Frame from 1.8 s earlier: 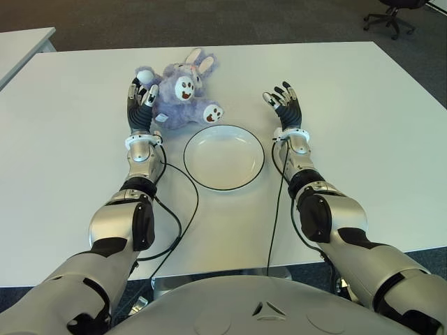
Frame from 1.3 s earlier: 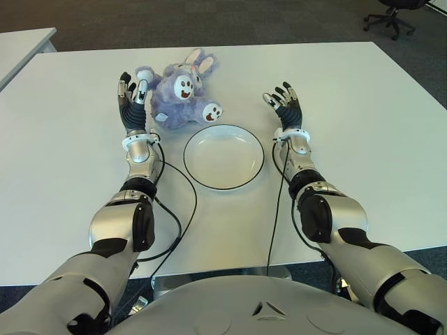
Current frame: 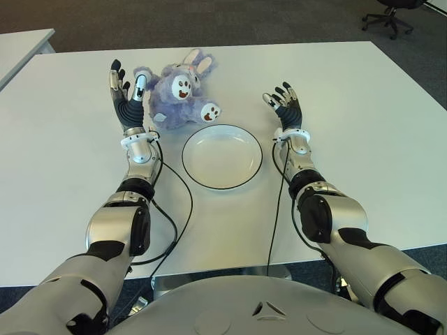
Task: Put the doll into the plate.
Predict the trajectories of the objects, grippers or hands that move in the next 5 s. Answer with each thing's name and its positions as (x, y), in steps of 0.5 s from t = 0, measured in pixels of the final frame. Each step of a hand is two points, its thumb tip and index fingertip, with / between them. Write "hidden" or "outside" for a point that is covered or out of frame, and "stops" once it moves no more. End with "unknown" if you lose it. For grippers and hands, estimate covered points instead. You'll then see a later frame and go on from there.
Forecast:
hand on the left: (142, 76)/(116, 60) (148, 76)/(120, 56) (155, 77)/(125, 52) (161, 83)/(133, 57) (167, 87)/(141, 59) (170, 89)/(148, 60) (172, 91)/(150, 61) (171, 93)/(148, 59) (167, 91)/(149, 59) (167, 90)/(147, 59) (171, 92)/(151, 60)

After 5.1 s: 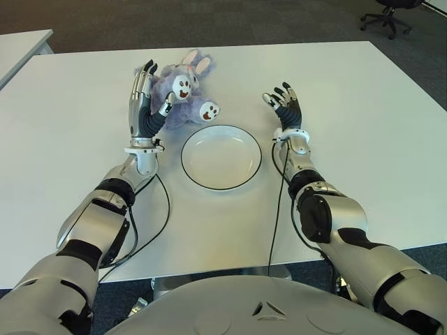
hand on the left: (172, 92)/(152, 60) (175, 94)/(157, 62) (178, 95)/(162, 65) (181, 97)/(167, 68) (184, 99)/(172, 71) (187, 102)/(176, 74) (188, 104)/(178, 77) (185, 104)/(175, 80) (182, 103)/(172, 84) (177, 101)/(166, 85) (172, 99)/(159, 86)

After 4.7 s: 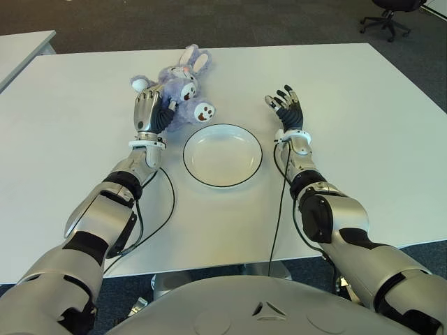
purple plush bunny: (173, 93) (170, 96) (167, 98) (165, 98) (164, 98) (163, 99) (163, 100) stops
hand on the left: (174, 100)/(163, 86) (170, 98)/(156, 87) (167, 96)/(151, 89) (169, 95)/(150, 89) (169, 94)/(150, 89) (167, 92)/(148, 88) (167, 91)/(148, 87) (166, 89)/(148, 87) (168, 89)/(149, 86) stops

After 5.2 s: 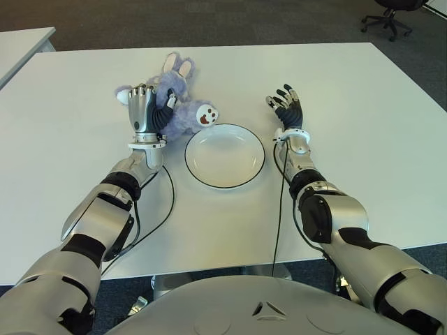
purple plush bunny: (166, 101) (166, 101) (163, 99) (161, 97) (158, 95) (157, 92) (158, 87) (157, 79) (155, 71) (156, 67) (158, 65)
hand on the left: (171, 89)/(152, 86) (171, 89)/(152, 86) (170, 88)/(150, 84) (167, 86)/(148, 82) (164, 84)/(145, 80) (164, 80)/(145, 77) (165, 75)/(146, 72) (164, 68)/(142, 65) (161, 59)/(138, 57) (161, 54)/(139, 50) (163, 51)/(141, 48)

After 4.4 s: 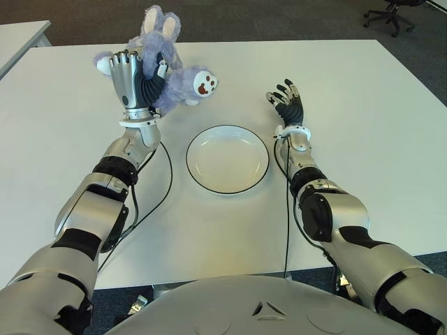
purple plush bunny: (155, 67) (157, 66) (160, 64) (162, 64) (164, 68) (167, 72) (169, 75) (171, 77) (173, 78) (176, 78) (178, 79)
hand on the left: (161, 54)/(138, 51) (163, 52)/(141, 48) (165, 49)/(143, 45) (167, 49)/(145, 44) (170, 54)/(149, 48) (174, 58)/(152, 52) (176, 61)/(155, 54) (179, 64)/(158, 57) (182, 66)/(161, 58) (185, 66)/(164, 58) (186, 66)/(166, 58)

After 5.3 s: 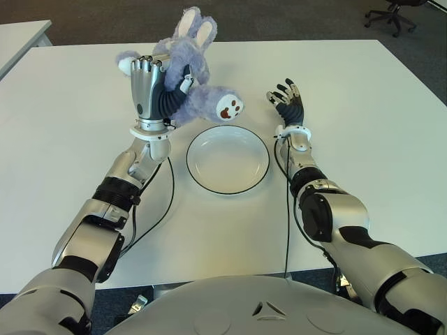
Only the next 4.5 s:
purple plush bunny: (180, 77) (184, 82) (190, 84) (196, 87) (202, 91) (207, 97) (211, 102) (216, 108) (219, 113) (222, 118)
hand on the left: (188, 66)/(167, 57) (197, 73)/(176, 62) (203, 76)/(184, 65) (211, 82)/(193, 68) (217, 88)/(200, 72) (223, 95)/(207, 78) (226, 99)/(211, 83) (229, 105)/(215, 89) (231, 109)/(218, 93) (233, 112)/(220, 97)

